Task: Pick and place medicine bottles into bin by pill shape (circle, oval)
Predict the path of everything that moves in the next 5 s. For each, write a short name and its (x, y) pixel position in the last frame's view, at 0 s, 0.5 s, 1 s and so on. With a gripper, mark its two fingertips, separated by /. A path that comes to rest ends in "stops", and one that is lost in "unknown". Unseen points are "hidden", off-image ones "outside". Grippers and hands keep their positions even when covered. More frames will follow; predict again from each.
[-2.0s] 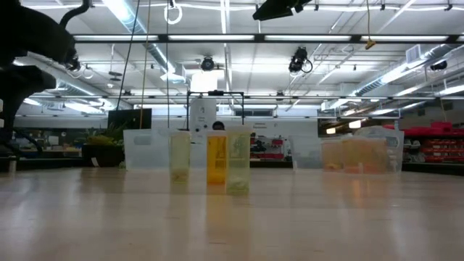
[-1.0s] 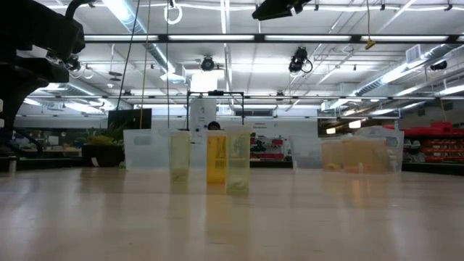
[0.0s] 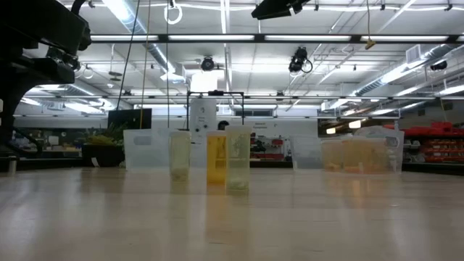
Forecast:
clear bottle with red pills: (0, 129) (62, 126) (143, 104) (183, 101) (191, 124) (182, 145) (179, 150) stops
robot's left gripper: outside (60, 135)/(40, 134) (149, 107)/(142, 104) (188, 99)/(185, 99) (194, 122)/(195, 123) (181, 149)/(181, 151) (179, 148)/(180, 151) (178, 130)/(179, 133) (198, 118)/(194, 115) (187, 116)/(180, 110) (198, 110)/(189, 102)
robot's right gripper: (254, 15)/(258, 17) (254, 15)/(258, 17) (254, 15)/(258, 17) (254, 17)/(259, 18) (255, 17)/(259, 19) (255, 17)/(259, 19) (255, 17)/(259, 19) (255, 19)/(259, 21) (257, 22)/(261, 23) (285, 33)/(288, 33) (313, 9)/(318, 12)

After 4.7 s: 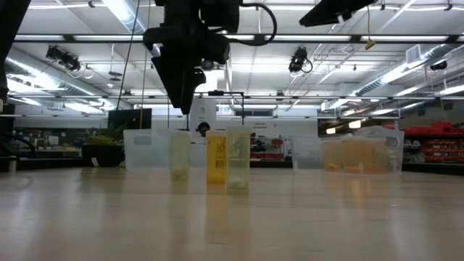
pale yellow pill bottle: (180, 157) (180, 157) (180, 157) (180, 157) (183, 149) (191, 130) (197, 122) (198, 124) (196, 132) (193, 138) (191, 143)
robot's left gripper: (187, 114)/(179, 108) (197, 109)/(186, 99) (195, 137)/(181, 135) (188, 152)/(173, 154) (186, 153)/(178, 154) (191, 134)/(182, 134) (206, 114)/(201, 115) (200, 121)/(199, 122) (198, 127)/(200, 128) (190, 144)/(190, 146) (190, 148)/(191, 150)
robot's right gripper: (300, 23)/(304, 25) (313, 8)/(317, 12) (312, 9)/(316, 13) stops

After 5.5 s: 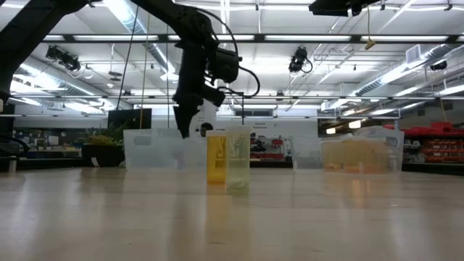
slim amber pill bottle: (217, 157) (217, 157) (217, 157) (217, 157) (217, 157) (217, 157) (206, 155) (192, 153) (189, 134) (193, 104) (178, 109)
robot's left gripper: (184, 136)/(184, 139) (211, 121)/(211, 120) (232, 110)/(224, 102) (239, 108)/(223, 99) (236, 123)/(219, 122) (230, 142)/(213, 144) (226, 147)/(213, 149) (206, 146)/(193, 148) (193, 133)/(183, 135) (200, 90)/(196, 91) (189, 103)/(188, 103)

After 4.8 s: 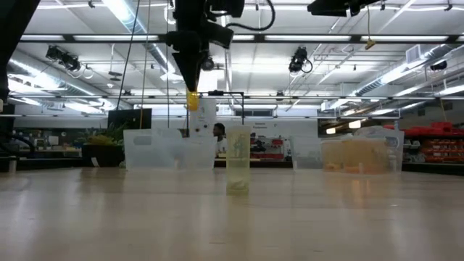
slim amber pill bottle: (192, 95) (157, 131) (150, 143) (143, 149) (141, 152) stops
robot's left gripper: (195, 91)/(194, 91) (163, 129)/(161, 130) (158, 141)/(156, 142) (147, 150)/(145, 153) (159, 145)/(156, 148) (189, 124)/(188, 126) (218, 117)/(217, 113) (253, 105)/(251, 99) (268, 124)/(264, 117) (252, 148)/(244, 146) (250, 148)/(245, 147)

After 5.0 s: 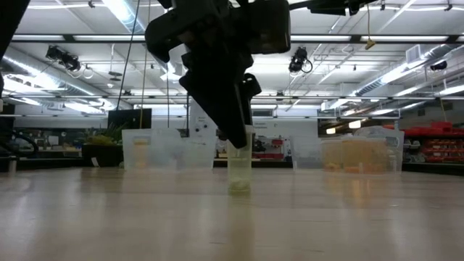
pale yellow pill bottle: (239, 159) (218, 144) (196, 122) (192, 124) (185, 129) (183, 135) (182, 142) (183, 148) stops
robot's left gripper: (250, 148)/(245, 147) (229, 135)/(223, 134) (204, 117)/(201, 119) (197, 121)/(194, 123) (187, 123)/(186, 126) (174, 143)/(173, 145) (182, 145)/(183, 147) (184, 145)/(184, 147) (184, 145)/(185, 147) (181, 145)/(182, 147) (176, 115)/(176, 115)

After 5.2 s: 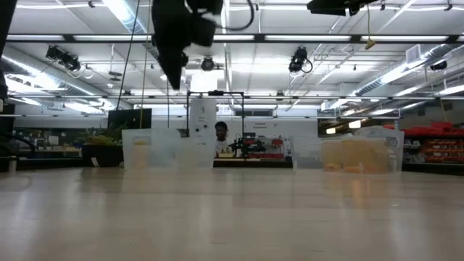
wide amber pill bottle with white cap: hidden hidden hidden hidden (0, 141) (24, 139) (63, 136) (103, 133) (186, 121) (260, 111) (293, 107)
robot's left gripper: (178, 91)/(178, 85) (134, 52)/(122, 32) outside outside outside outside (14, 169)/outside (116, 151)/(83, 146) (218, 133)/(214, 135) (259, 112)/(262, 111) (282, 112)/(290, 111)

